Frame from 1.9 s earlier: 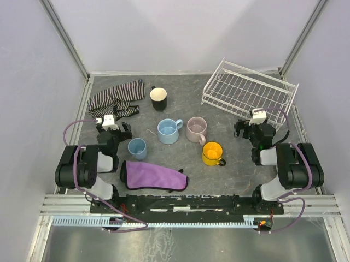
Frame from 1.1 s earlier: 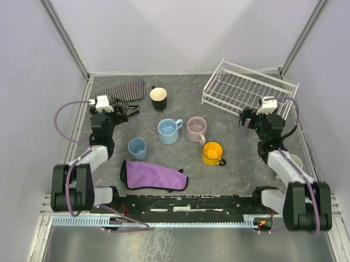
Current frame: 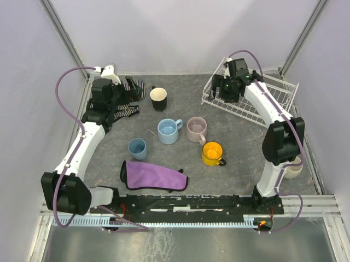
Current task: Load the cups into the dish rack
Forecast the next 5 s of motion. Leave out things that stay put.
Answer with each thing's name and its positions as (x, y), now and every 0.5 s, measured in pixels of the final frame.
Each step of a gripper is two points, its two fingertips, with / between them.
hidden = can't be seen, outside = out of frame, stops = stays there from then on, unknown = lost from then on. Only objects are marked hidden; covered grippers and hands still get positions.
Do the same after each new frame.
white wire dish rack: (249, 96) (249, 96) (250, 97) (253, 105) stops
black mug with cream interior: (159, 99) (159, 99) (159, 99) (159, 99) (159, 99) (159, 99) (159, 99) (159, 99) (159, 100) (166, 81) (186, 70)
robot's left gripper: (125, 92)/(141, 89) (126, 95)/(142, 92) (126, 96)/(142, 93) (127, 99)/(143, 95) (128, 107)/(143, 104) (133, 97)/(148, 93) (142, 95)/(153, 93) (150, 100)/(155, 99) (152, 100)/(152, 100) (159, 86)/(159, 86) (180, 72)/(180, 72)
robot's right gripper: (210, 99)/(225, 101) (210, 101)/(226, 100) (215, 104)/(223, 103) (217, 112)/(224, 111) (215, 104)/(229, 102) (199, 100)/(213, 97) (203, 103)/(218, 100) (204, 105)/(220, 102) (204, 109)/(218, 109) (206, 96)/(210, 105) (206, 75)/(200, 89)

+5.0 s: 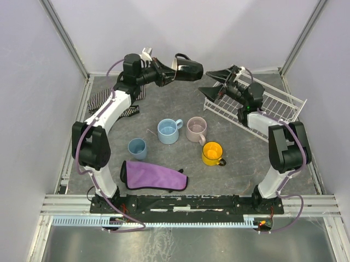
black mug with cream interior: (188, 69) (187, 70) (187, 72) (187, 75) (188, 77) (189, 78) (194, 80) (210, 81) (229, 84) (240, 87) (237, 92)
robot's left gripper: (181, 74)/(181, 74) (181, 77)/(181, 77) (181, 78)/(181, 78) (181, 81)/(181, 81) (181, 82)/(181, 82) (182, 82)/(182, 82) (183, 80)/(184, 77) (174, 79)/(177, 73) (165, 87)/(170, 82) (165, 93)/(169, 88) (165, 95)/(169, 90)
robot's right gripper: (206, 73)/(200, 87) (205, 69)/(198, 83) (199, 71)/(193, 85) (192, 71)/(187, 85) (190, 70)/(184, 84) (190, 71)/(185, 84) (195, 73)/(190, 86) (213, 74)/(210, 87) (232, 73)/(240, 84) (237, 79)/(252, 85) (232, 87)/(247, 91)

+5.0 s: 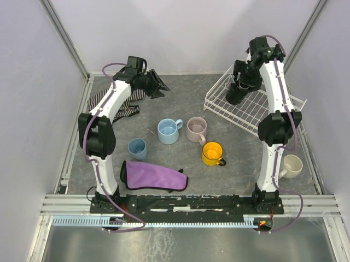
black mug with cream interior: (237, 93) (228, 98) (225, 99) stops
pink mug: (197, 130) (197, 130) (197, 130) (197, 130) (197, 130) (197, 130) (197, 130) (197, 130) (198, 129) (196, 126) (193, 121)
robot's left gripper: (165, 95)/(169, 90) (164, 96)/(169, 91) (163, 96)/(168, 92) (162, 98)/(167, 94) (161, 108)/(167, 105) (162, 110)/(168, 108) (181, 112)/(188, 113) (187, 121)/(194, 122) (190, 123)/(194, 124) (191, 123)/(191, 123) (183, 118)/(183, 118)
robot's right gripper: (231, 88)/(246, 92) (222, 95)/(237, 97) (219, 97)/(234, 98) (219, 97)/(234, 98) (217, 96)/(233, 98) (218, 93)/(236, 96) (234, 91)/(253, 95) (240, 98)/(259, 104) (240, 102)/(257, 108) (235, 107)/(252, 113) (221, 106)/(230, 115)

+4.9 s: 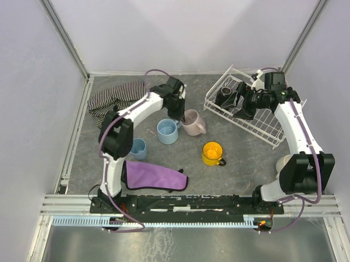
pink mug: (193, 123) (194, 108) (196, 94) (195, 90) (194, 89) (204, 88) (228, 77) (241, 69) (247, 69) (240, 74) (236, 77)
robot's left gripper: (184, 121)/(184, 121) (184, 97)/(184, 97) (187, 92)/(188, 92) (186, 89)/(186, 89) (186, 88)/(186, 88) (183, 87)/(191, 88) (180, 89)/(188, 89) (179, 94)/(187, 95) (179, 97)/(187, 98) (178, 100)/(186, 100) (178, 102)/(186, 102)
robot's right gripper: (222, 106)/(233, 115) (207, 104)/(210, 117) (195, 98)/(193, 109) (191, 99)/(190, 104) (190, 100)/(189, 102) (199, 103)/(199, 106) (222, 91)/(223, 93) (239, 83)/(241, 85) (247, 83)/(250, 83) (239, 88)/(242, 88) (237, 89)/(239, 89)

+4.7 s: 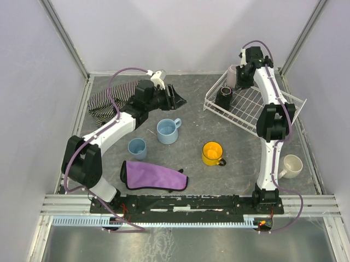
light blue mug with handle: (168, 131) (168, 131) (168, 131) (168, 131) (168, 131) (168, 131) (169, 129) (174, 117) (174, 112) (175, 115) (174, 115)
robot's left gripper: (178, 102)/(186, 101) (178, 102)/(186, 102) (178, 102)/(186, 102) (171, 107)/(180, 106) (152, 126)/(163, 125) (150, 131)/(160, 130) (159, 132)/(160, 132) (164, 111)/(165, 111) (166, 103)/(167, 103) (169, 103)/(170, 104) (170, 104)/(170, 105)
robot's right gripper: (237, 89)/(239, 89) (235, 91)/(237, 91) (230, 92)/(238, 92) (229, 95)/(241, 95) (238, 92)/(252, 93) (243, 91)/(257, 94) (234, 91)/(247, 96) (212, 100)/(217, 109) (194, 106)/(194, 119) (184, 118)/(185, 131) (178, 123)/(178, 130)

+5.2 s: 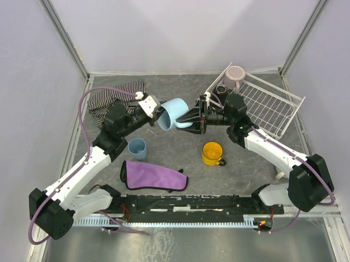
black mug with cream interior: (219, 96) (219, 96) (219, 96) (219, 96) (219, 96) (219, 96) (219, 96) (221, 96) (224, 94) stops
light blue mug with handle: (174, 115) (173, 114) (180, 110) (212, 90) (240, 80) (255, 80) (257, 88) (254, 84) stops
robot's left gripper: (169, 103)/(169, 104) (168, 102)/(169, 103) (167, 98)/(173, 105) (162, 81)/(175, 88) (168, 88)/(184, 95) (169, 93)/(185, 98) (168, 102)/(184, 107) (169, 100)/(184, 105) (169, 101)/(185, 106) (169, 103)/(184, 107) (173, 97)/(189, 102)
robot's right gripper: (176, 121)/(177, 128) (172, 123)/(172, 126) (176, 121)/(176, 124) (207, 100)/(207, 103) (235, 87)/(236, 89) (254, 94)/(257, 95) (256, 99)/(259, 99) (253, 95)/(256, 95) (253, 95)/(256, 95) (252, 94)/(255, 94) (248, 98)/(256, 99)

